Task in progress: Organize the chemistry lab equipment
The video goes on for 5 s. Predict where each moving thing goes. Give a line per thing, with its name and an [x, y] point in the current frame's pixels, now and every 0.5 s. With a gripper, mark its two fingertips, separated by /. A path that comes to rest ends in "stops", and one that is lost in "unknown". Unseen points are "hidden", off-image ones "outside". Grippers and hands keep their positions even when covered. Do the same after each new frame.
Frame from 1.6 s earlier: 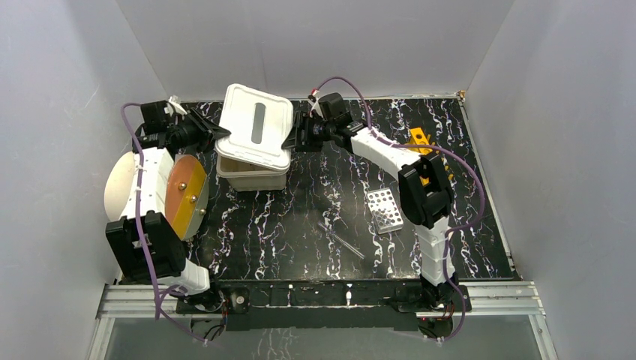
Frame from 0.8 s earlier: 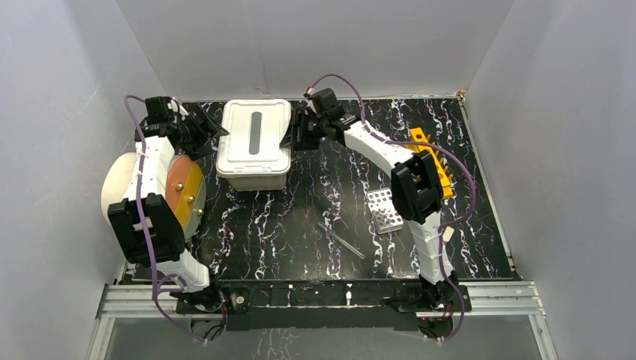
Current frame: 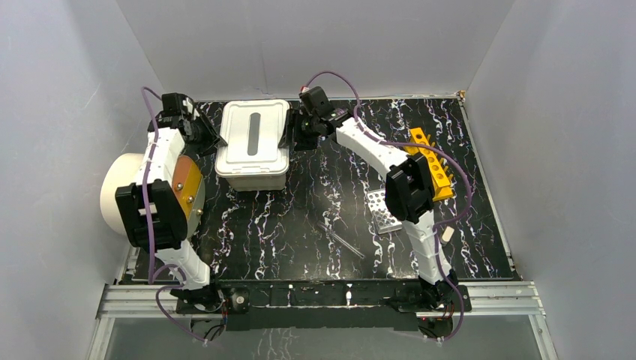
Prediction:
long glass test tube: [341, 241] [341, 241] [341, 241] [341, 241] [341, 241] [341, 241] [341, 241] [343, 236] [347, 222] [354, 189] [353, 162]
robot's left gripper: [217, 150]/[224, 144] [216, 131]/[237, 123] [249, 124]/[276, 120] [273, 129]/[297, 128] [266, 129]/[293, 125] [238, 125]/[268, 115] [238, 126]/[268, 116] [240, 127]/[269, 118] [247, 128]/[276, 119] [267, 138]/[292, 131] [316, 172]/[338, 172]
robot's right gripper: [281, 145]/[295, 148] [279, 138]/[296, 139] [337, 136]/[358, 137] [386, 191]/[407, 194] [359, 204]/[379, 199] [330, 238]/[344, 226] [330, 239]/[340, 230] [331, 238]/[338, 231] [333, 232]/[337, 229] [347, 191]/[352, 190] [353, 157]/[357, 158]

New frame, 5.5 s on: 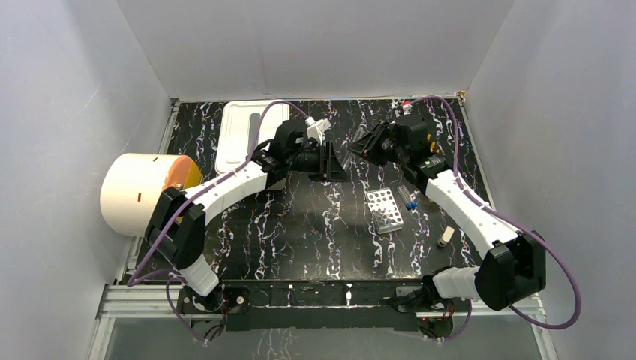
long glass test tube: [353, 147] [349, 159] [348, 165] [350, 165] [361, 154] [406, 129] [427, 124] [427, 124] [426, 124] stops
robot's left gripper: [345, 180]/[350, 179] [342, 186]/[345, 187] [339, 186]/[342, 188] [335, 188]/[338, 190] [329, 166]/[347, 177] [326, 175]/[345, 182] [324, 186]/[343, 190] [323, 189]/[342, 193] [321, 192]/[340, 196] stops
robot's right gripper: [350, 147]/[353, 149] [346, 148]/[359, 157] [352, 150]/[360, 157] [355, 153]/[358, 156] [370, 131]/[374, 133] [421, 100]/[427, 101] [441, 100]/[446, 101] [434, 106]/[440, 107] [432, 108]/[437, 109] [423, 118]/[428, 119] [422, 112]/[427, 113]

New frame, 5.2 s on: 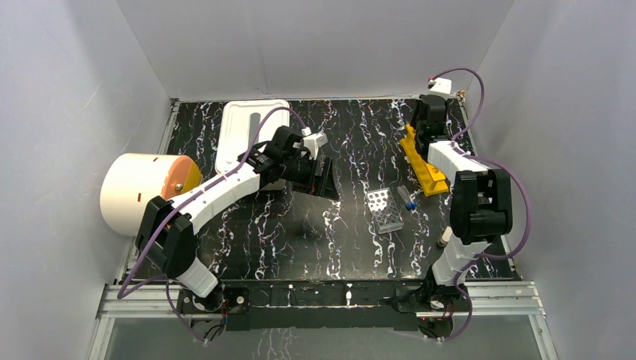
blue-capped tube: [404, 198] [404, 198] [404, 198] [404, 198] [404, 198] [404, 198] [404, 199] [402, 197] [397, 177] [390, 159] [381, 157]
robot's left gripper: [319, 194]/[338, 198] [319, 194]/[338, 197] [314, 189]/[336, 194] [308, 187]/[332, 193] [307, 187]/[332, 193] [310, 188]/[334, 193] [310, 189]/[334, 193] [311, 188]/[335, 193] [323, 169]/[347, 169] [348, 166]/[368, 166] [360, 167]/[372, 165]
robot's right gripper: [421, 113]/[426, 114] [417, 114]/[428, 117] [414, 109]/[439, 114] [420, 148]/[438, 154] [403, 195]/[412, 197] [403, 199]/[409, 200] [402, 197]/[409, 198] [401, 193]/[403, 193] [400, 162]/[402, 162] [383, 149]/[384, 150] [375, 158]/[376, 160]

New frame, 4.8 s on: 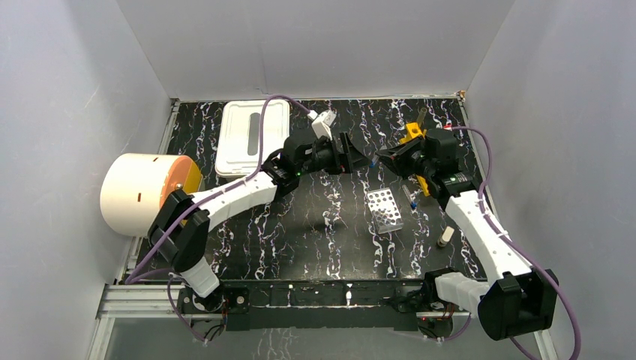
blue-capped tube: [385, 156] [375, 159] [370, 163] [362, 172] [348, 182] [343, 184] [341, 183] [341, 183] [341, 181] [340, 161] [338, 142]
robot's left gripper: [356, 162]/[372, 161] [362, 168]/[372, 166] [369, 167]/[370, 167] [359, 176]/[361, 176] [344, 185]/[346, 185] [337, 185]/[338, 186] [335, 186]/[337, 186] [334, 184]/[336, 184] [317, 158]/[334, 156] [312, 153]/[328, 152] [333, 156]/[340, 156]
robot's right gripper: [379, 153]/[379, 155] [375, 157]/[375, 158] [374, 157]/[375, 159] [370, 157]/[385, 165] [362, 172]/[374, 158] [346, 189]/[351, 176] [339, 187]/[342, 175] [337, 187]/[338, 184] [336, 182]/[337, 180] [334, 157]/[336, 156] [332, 143]/[334, 143]

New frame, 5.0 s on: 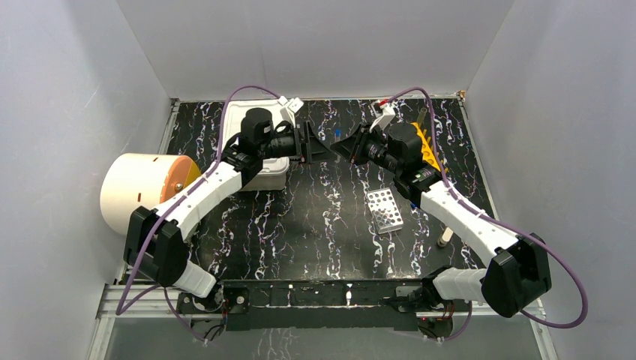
blue-capped tube: [338, 142] [336, 141] [333, 157] [331, 164] [330, 166] [334, 165] [365, 168] [378, 176] [377, 187] [375, 189] [372, 182]
robot's left gripper: [326, 156]/[337, 156] [338, 155]/[340, 155] [333, 171]/[335, 171] [329, 175]/[330, 176] [328, 179]/[329, 180] [324, 176]/[331, 184] [313, 179]/[328, 187] [310, 180]/[327, 187] stops
robot's right gripper: [333, 145]/[335, 144] [331, 141]/[333, 141] [333, 139]/[347, 140] [332, 151]/[346, 153] [329, 158]/[334, 161] [332, 160]/[335, 161] [372, 167]/[375, 166] [378, 179]/[381, 179] [374, 181]/[377, 181] [372, 185]/[375, 184] [368, 174]/[371, 173]

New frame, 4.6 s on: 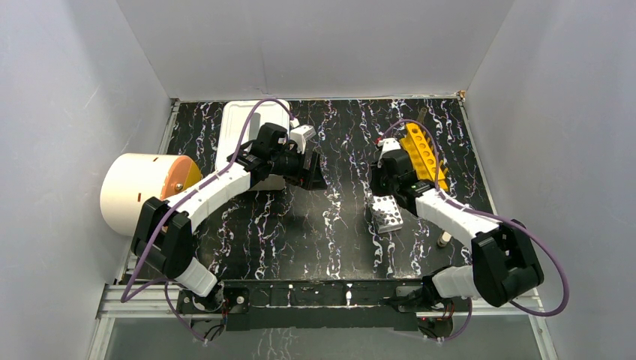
clear perforated tube rack: [385, 210] [379, 199] [376, 193] stops
blue-capped tube: [375, 190] [371, 179] [369, 174] stops
blue-capped tube: hidden hidden hidden hidden hidden [409, 197] [409, 197] [409, 197] [408, 197] [401, 188] [385, 176]
robot's left gripper: [310, 180]/[327, 187] [307, 180]/[325, 187] [305, 176]/[323, 183] [304, 178]/[322, 185] [300, 177]/[322, 184] [296, 170]/[319, 178] [300, 173]/[322, 181] [301, 174]/[323, 182] [302, 174]/[324, 182] [305, 175]/[327, 179] [336, 160]/[352, 154]
robot's right gripper: [372, 185]/[375, 184] [368, 174]/[371, 173] [366, 166]/[369, 166] [365, 166]/[368, 166] [357, 164]/[378, 161] [398, 164]/[413, 165] [404, 192]/[416, 194] [403, 204]/[416, 205] [405, 200]/[409, 200] [400, 190]/[403, 190] [374, 179]/[375, 178]

